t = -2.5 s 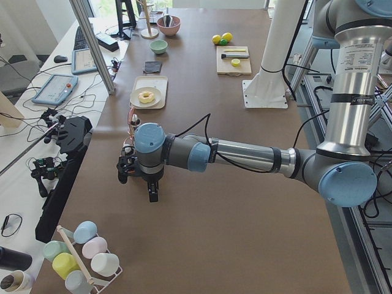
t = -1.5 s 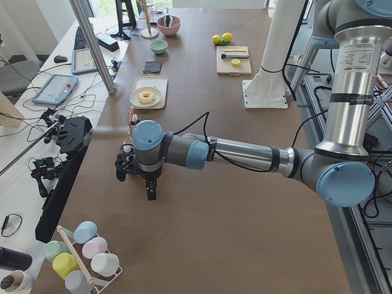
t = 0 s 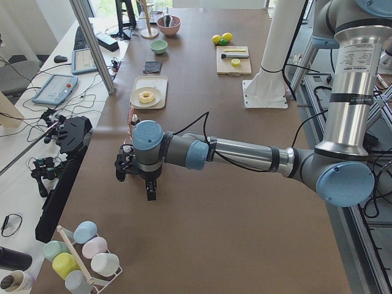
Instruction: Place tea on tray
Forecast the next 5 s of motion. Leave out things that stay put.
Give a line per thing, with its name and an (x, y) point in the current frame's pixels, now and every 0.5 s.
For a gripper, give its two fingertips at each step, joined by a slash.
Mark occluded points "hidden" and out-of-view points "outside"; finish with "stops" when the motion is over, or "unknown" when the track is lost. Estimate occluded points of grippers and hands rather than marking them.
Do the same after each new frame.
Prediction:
robot's left gripper: (152, 197)/(151, 175) (152, 197)/(151, 176) (151, 196)/(151, 175) (151, 193)/(151, 172) (148, 163)/(152, 143) (148, 136)/(151, 119) (158, 133)/(161, 117) (160, 130)/(164, 115) (155, 132)/(160, 119) (151, 134)/(156, 122) (144, 135)/(150, 124)

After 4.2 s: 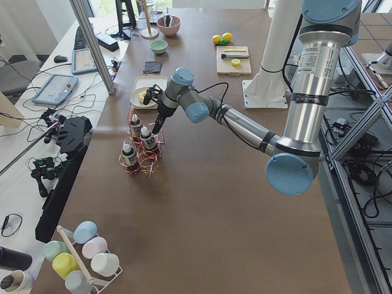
tea bottle with white cap: (149, 141) (149, 141) (149, 141) (149, 141) (149, 141) (149, 141) (149, 141) (149, 141) (148, 139) (148, 136) (147, 133)
robot's left gripper: (154, 133)/(159, 121) (147, 135)/(153, 123) (143, 135)/(149, 124) (141, 136)/(146, 126) (140, 137)/(144, 128) (140, 136)/(145, 127) (142, 136)/(147, 126) (142, 136)/(147, 128) (142, 136)/(146, 130) (142, 134)/(144, 129) (140, 126)/(142, 121)

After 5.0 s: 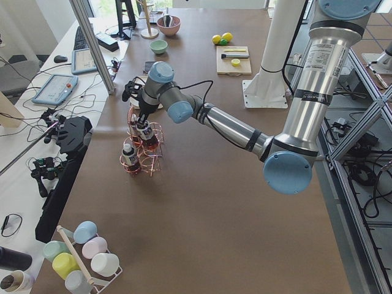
tea bottle with white cap: (147, 133) (146, 118) (151, 103) (165, 86) (175, 77) (183, 76) (191, 76) (193, 77) (193, 79) stops
robot's left gripper: (140, 125)/(142, 120) (138, 108)/(140, 102) (142, 93)/(144, 88) (161, 73)/(162, 69) (173, 63)/(173, 60) (187, 64)/(187, 60) (192, 64)/(193, 61) (192, 67)/(192, 63) (191, 69)/(192, 66) stops

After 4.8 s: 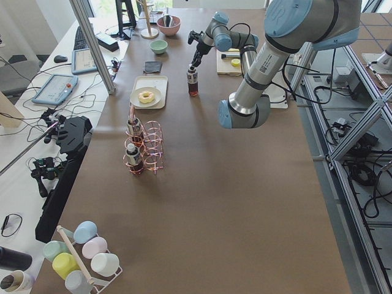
robot's left gripper: (191, 70)/(191, 67) (191, 71)/(192, 64) (190, 65)/(192, 56) (172, 70)/(175, 61) (141, 90)/(147, 80) (126, 111)/(131, 99) (116, 142)/(124, 129) (120, 164)/(127, 150) (122, 177)/(128, 161) (123, 184)/(128, 167) (129, 192)/(132, 173)
robot's right gripper: (187, 3)/outside (186, 3)/outside (186, 3)/outside (184, 3)/outside (178, 4)/(179, 0) (174, 11)/(174, 7) (179, 19)/(178, 15) (185, 35)/(187, 29) (190, 43)/(192, 37) (191, 52)/(192, 45) (188, 61)/(189, 53)

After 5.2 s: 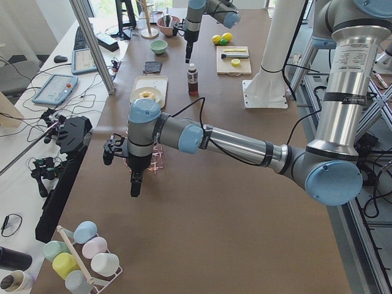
tea bottle with white cap: (193, 81) (193, 81) (193, 81) (193, 81) (193, 81) (193, 81) (190, 76) (186, 71) (183, 66) (168, 66) (154, 66)
robot's left gripper: (135, 196)/(137, 176) (152, 206)/(154, 185) (162, 208)/(163, 186) (162, 207)/(162, 185) (160, 206)/(161, 184) (159, 206)/(160, 184) (159, 206)/(160, 184) (159, 206)/(160, 184) (159, 206)/(160, 184) (155, 202)/(156, 181) (148, 200)/(150, 178)
robot's right gripper: (187, 64)/(188, 56) (186, 66)/(187, 58) (188, 71)/(189, 63) (189, 72)/(190, 64) (189, 71)/(190, 66) (190, 71)/(191, 67) (191, 70)/(191, 66) (190, 67)/(190, 64) (180, 53)/(181, 50) (158, 44)/(160, 41) (141, 52)/(142, 49)

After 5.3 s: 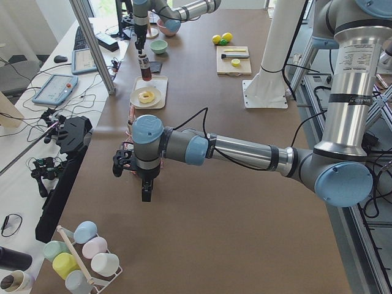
robot's left gripper: (147, 199)/(150, 178) (143, 198)/(146, 176) (137, 197)/(141, 176) (134, 197)/(137, 175) (129, 196)/(133, 175) (129, 196)/(133, 175) (131, 198)/(134, 177) (132, 200)/(135, 179) (132, 200)/(135, 179) (136, 205)/(139, 184) (140, 208)/(142, 187)
robot's right gripper: (140, 55)/(142, 52) (143, 59)/(145, 56) (144, 60)/(146, 57) (146, 61)/(147, 58) (142, 55)/(146, 48) (146, 43)/(150, 36) (162, 26)/(164, 17) (182, 7)/outside outside (197, 3)/outside (195, 0)/outside

